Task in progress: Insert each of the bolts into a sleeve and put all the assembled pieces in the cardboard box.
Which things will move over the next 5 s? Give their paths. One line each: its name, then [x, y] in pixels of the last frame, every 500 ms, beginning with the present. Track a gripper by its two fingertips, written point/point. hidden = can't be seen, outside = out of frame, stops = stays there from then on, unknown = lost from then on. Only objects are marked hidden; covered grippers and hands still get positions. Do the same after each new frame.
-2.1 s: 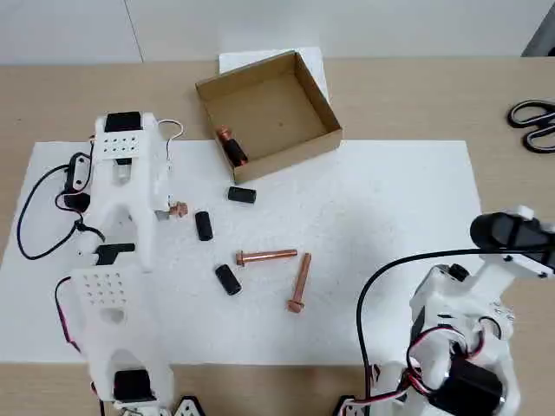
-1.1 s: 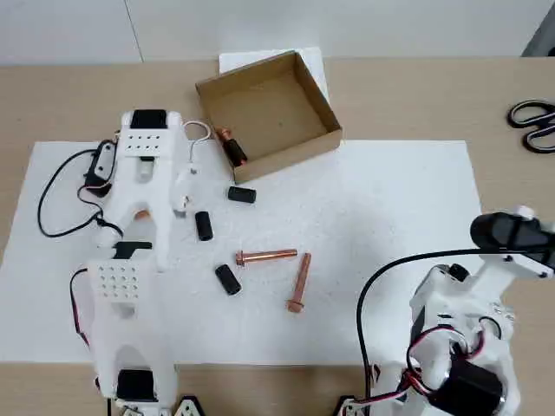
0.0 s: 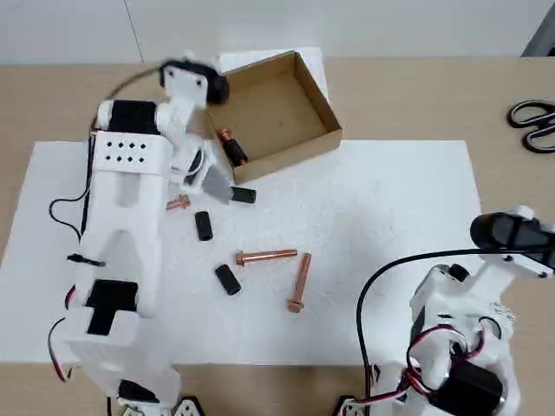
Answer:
copper bolt: [161, 209] [161, 209] [161, 209] [161, 209] [161, 209] [161, 209] [161, 214] hidden hidden [196, 211] [205, 217]
black sleeve: [458, 273] [458, 273] [459, 272] [460, 271] [460, 270] [460, 270] [460, 270] [461, 268] [364, 207] [302, 172] [321, 195]
left gripper: [172, 185]/[229, 204] [146, 189]/[193, 217] [148, 192]/[188, 220] [150, 195]/[183, 224] [153, 198]/[179, 227] [157, 202]/[182, 231] [166, 206]/[173, 215] [160, 174]/[169, 182] [171, 176]/[184, 180] [188, 189]/[202, 190] [195, 194]/[209, 194]
right gripper: [439, 269]/[460, 270] [439, 269]/[460, 270] [440, 267]/[461, 269] [441, 266]/[462, 268] [442, 264]/[463, 267] [442, 264]/[463, 267] [442, 264]/[463, 267] [443, 263]/[464, 265] [351, 204]/[370, 200] [291, 173]/[308, 166] [309, 190]/[330, 181]

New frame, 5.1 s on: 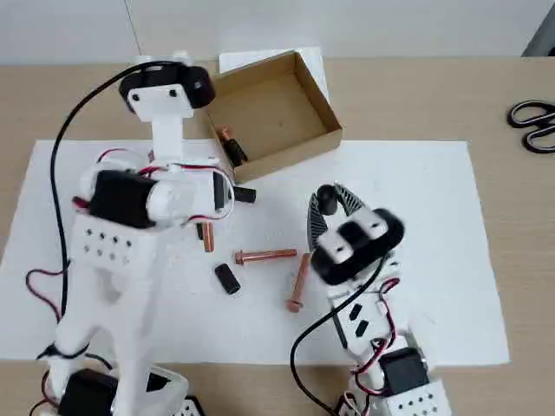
copper bolt: [206, 217] [205, 183] [213, 174] [227, 171] [238, 163] [248, 163] [260, 182] [271, 202] [275, 208] [277, 224] [280, 235]
black sleeve: [327, 200] [302, 223] [291, 234] [289, 232] [291, 229] [292, 228] [287, 234] [282, 240] stops
left gripper: [196, 194]/[210, 194] [190, 161]/[207, 158] [193, 154]/[211, 151] [204, 154]/[224, 150] [217, 147]/[236, 143] [228, 146]/[247, 142] [243, 162]/[261, 159] [258, 178]/[275, 176] [263, 188]/[280, 186] [267, 208]/[283, 210] [268, 215]/[289, 233]
right gripper: [314, 193]/[336, 184] [291, 220]/[310, 208] [282, 235]/[298, 220] [281, 234]/[296, 215] [280, 228]/[297, 213] [278, 224]/[298, 217] [274, 232]/[292, 220] [271, 239]/[285, 224] stops

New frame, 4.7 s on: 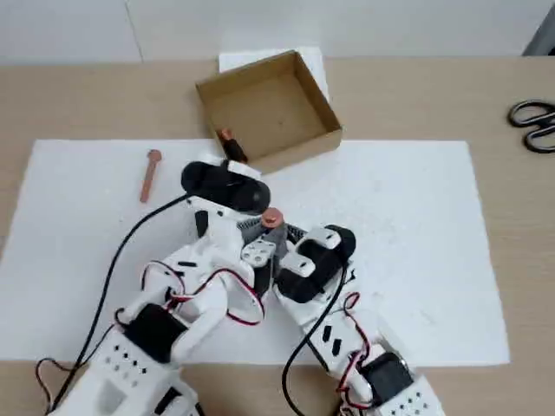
copper bolt: [278, 233] [281, 237] [300, 233] [356, 206] hidden hidden hidden hidden hidden [286, 106] [281, 107]
black sleeve: [283, 241] [283, 242] [300, 240] hidden hidden hidden hidden hidden hidden [290, 114] [285, 116]
left gripper: [269, 218]/[284, 223] [268, 212]/[291, 239] [211, 183]/[292, 219] [196, 191]/[278, 223] [196, 184]/[280, 216] [197, 184]/[280, 215] [197, 187]/[280, 218] [198, 190]/[280, 220] [199, 189]/[280, 220] [212, 190]/[293, 226] [217, 190]/[298, 227]
right gripper: [271, 240]/[287, 225] [273, 239]/[290, 224] [290, 237]/[308, 224] [346, 212]/[365, 205] [305, 144]/[323, 136] [286, 116]/[304, 108] [282, 115]/[300, 107] [278, 113]/[296, 106] [275, 93]/[308, 81] [296, 51]/[353, 30] [389, 104]/[468, 77]

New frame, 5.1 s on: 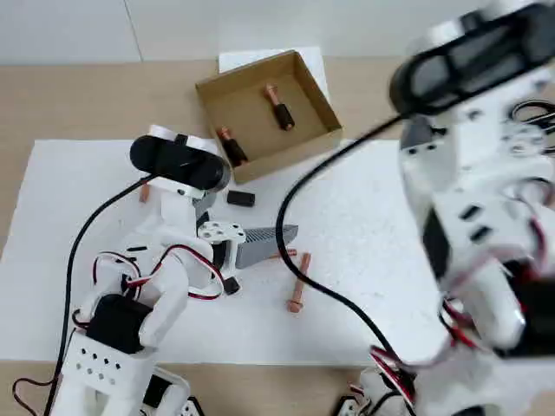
black sleeve: [241, 198] hidden hidden hidden [230, 243] stops
left gripper: [217, 191]/[298, 226] [207, 195]/[287, 230] [198, 200]/[277, 234] [150, 202]/[221, 219] [76, 203]/[135, 191] [38, 211]/[90, 188] [34, 216]/[84, 189] [32, 221]/[80, 188] stops
right gripper: [411, 120]/[494, 91] [339, 156]/[402, 130] [267, 192]/[310, 170] [250, 196]/[285, 177] [268, 180]/[304, 162] [247, 183]/[282, 164] [210, 194]/[241, 175] [188, 204]/[219, 184] [187, 221]/[216, 203] [186, 222]/[214, 205] [188, 223]/[212, 209]

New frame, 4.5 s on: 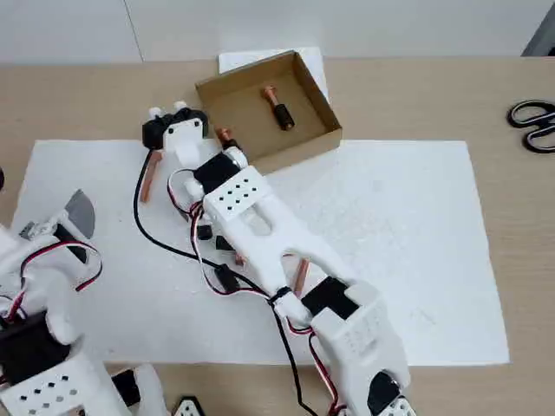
black sleeve: [204, 225] hidden hidden hidden hidden [343, 146] [342, 196] [322, 207] [321, 211] stops
left gripper: [32, 221]/[80, 189] [32, 221]/[80, 189] [32, 221]/[80, 189] [49, 218]/[98, 189] [119, 202]/[173, 188] [131, 180]/[188, 173] [134, 160]/[190, 161] [132, 147]/[180, 152] [133, 157]/[172, 160] [136, 164]/[170, 168] [141, 170]/[165, 175]
right gripper: [186, 222]/[214, 205] [188, 223]/[212, 209] [191, 224]/[210, 214] [201, 208]/[217, 201] [256, 136]/[274, 129] [331, 151]/[354, 145] [329, 198]/[352, 192] [311, 208]/[333, 201] [310, 211]/[331, 204] stops

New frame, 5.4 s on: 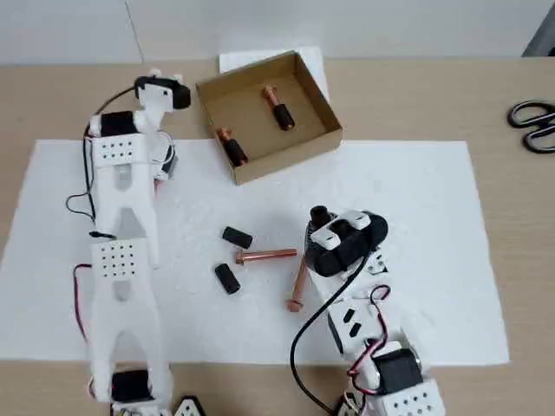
copper bolt: [158, 176] hidden [133, 124] [197, 169] [216, 176] [245, 194] [248, 192] [250, 191] [257, 193] [266, 198] [249, 184]
black sleeve: [320, 219] [320, 219] [320, 219] [309, 223] [280, 237] [279, 232] [280, 232] [280, 231] [281, 232] [283, 234] [288, 233]
left gripper: [153, 170]/[165, 173] [128, 138]/[141, 139] [126, 111]/[140, 111] [189, 156]/[206, 159] [206, 165]/[223, 166] [238, 184]/[255, 184] [239, 182]/[257, 181] [241, 179]/[260, 178] [246, 180]/[266, 179] [254, 184]/[275, 183] [234, 173]/[257, 172]
right gripper: [310, 223]/[330, 213] [310, 223]/[330, 213] [310, 223]/[330, 213] [299, 227]/[319, 218] [271, 242]/[290, 227] [269, 236]/[287, 221] [269, 234]/[288, 221] [269, 233]/[288, 220] [270, 234]/[289, 221] [272, 236]/[290, 222] [278, 235]/[296, 222]

